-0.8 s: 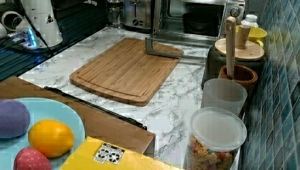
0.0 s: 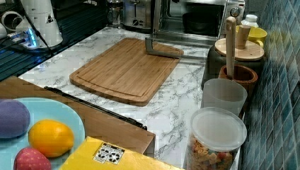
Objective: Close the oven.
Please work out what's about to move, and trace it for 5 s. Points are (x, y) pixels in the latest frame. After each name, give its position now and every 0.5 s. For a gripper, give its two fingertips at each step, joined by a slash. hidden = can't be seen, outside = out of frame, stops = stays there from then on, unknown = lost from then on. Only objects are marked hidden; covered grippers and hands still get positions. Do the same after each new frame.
toaster oven door: (181, 47) (181, 47) (181, 47) (181, 47) (181, 47) (181, 47) (181, 46) (181, 42) (182, 38) (183, 33) (186, 25)
robot gripper: (174, 1)/(177, 2) (172, 15)/(175, 17) (171, 29)/(177, 31) (173, 42)/(183, 45) (172, 49)/(180, 53) (169, 54)/(176, 57) (169, 52)/(174, 55) (170, 47)/(175, 50) (173, 41)/(177, 43) (177, 32)/(181, 34) (181, 20)/(185, 22)

